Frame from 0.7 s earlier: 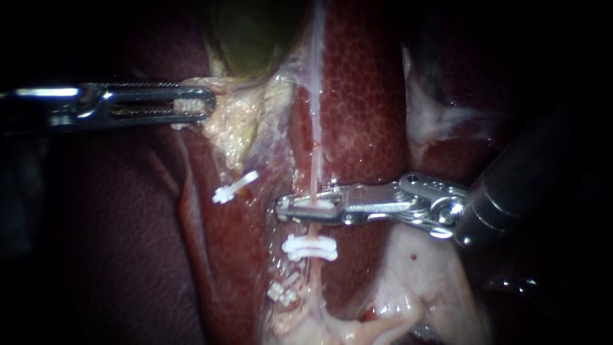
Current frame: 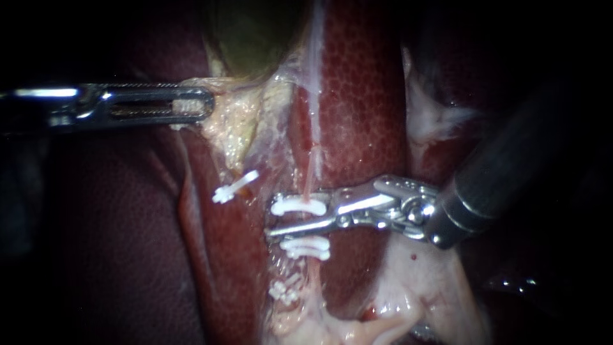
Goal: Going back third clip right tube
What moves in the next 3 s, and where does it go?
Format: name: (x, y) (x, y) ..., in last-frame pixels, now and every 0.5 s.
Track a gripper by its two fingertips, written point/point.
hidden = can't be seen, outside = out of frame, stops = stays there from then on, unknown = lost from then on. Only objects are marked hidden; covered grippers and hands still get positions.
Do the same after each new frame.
white surgical clip: (299, 206) (311, 205) (312, 208) stops
left gripper: (212, 100)/(212, 110) (211, 100)/(211, 110) (210, 100)/(210, 111) (210, 100)/(210, 111) (211, 101)/(211, 111) (217, 104)/(217, 115) (230, 116)/(230, 127)
right gripper: (275, 196)/(268, 233) (291, 195)/(285, 239) (311, 188)/(306, 235) (330, 181)/(327, 231) (350, 173)/(349, 226) (366, 166)/(368, 222) (370, 163)/(373, 221)

